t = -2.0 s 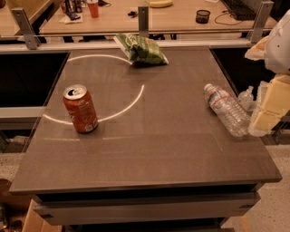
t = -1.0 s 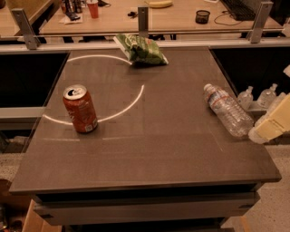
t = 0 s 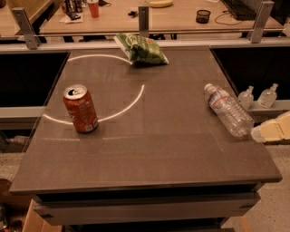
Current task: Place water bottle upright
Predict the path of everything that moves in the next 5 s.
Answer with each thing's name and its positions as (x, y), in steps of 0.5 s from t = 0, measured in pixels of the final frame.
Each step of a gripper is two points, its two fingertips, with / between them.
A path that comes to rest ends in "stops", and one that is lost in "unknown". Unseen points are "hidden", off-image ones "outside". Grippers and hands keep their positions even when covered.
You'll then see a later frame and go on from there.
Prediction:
clear plastic water bottle: (228, 111) (228, 111) (228, 111) (228, 111) (228, 111) (228, 111) (228, 111) (228, 111) (229, 111) (233, 108) (243, 98)
robot gripper with yellow fingers: (255, 135)/(288, 115) (249, 126)/(288, 111) (244, 116)/(288, 107) (239, 106)/(288, 96) (232, 94)/(282, 82) (218, 91)/(263, 77) (202, 97)/(245, 82) (202, 109)/(243, 98) (213, 116)/(242, 105) (223, 117)/(243, 102) (232, 110)/(251, 93)

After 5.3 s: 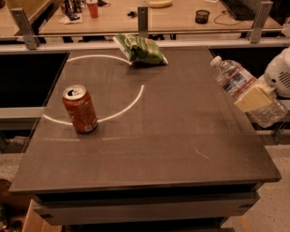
clear plastic water bottle: (250, 92) (255, 76) (256, 49) (244, 38) (242, 34) (225, 41) (210, 54) (198, 70) (189, 84) (187, 97) (184, 108)
robot gripper with yellow fingers: (238, 106)/(256, 87) (243, 92)/(259, 74) (241, 69)/(254, 53) (229, 60)/(242, 43) (227, 57)/(239, 39) (210, 63)/(222, 45) (196, 77)/(207, 59) (185, 94)/(195, 75) (176, 107)/(185, 89) (175, 120)/(183, 100) (174, 130)/(181, 110)

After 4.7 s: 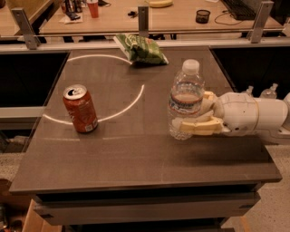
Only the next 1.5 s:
clear plastic water bottle: (186, 101) (185, 111) (186, 118) (186, 121)
robot gripper with yellow fingers: (174, 124)/(182, 104) (174, 133)/(181, 113) (175, 139)/(182, 119) (176, 142)/(183, 122)

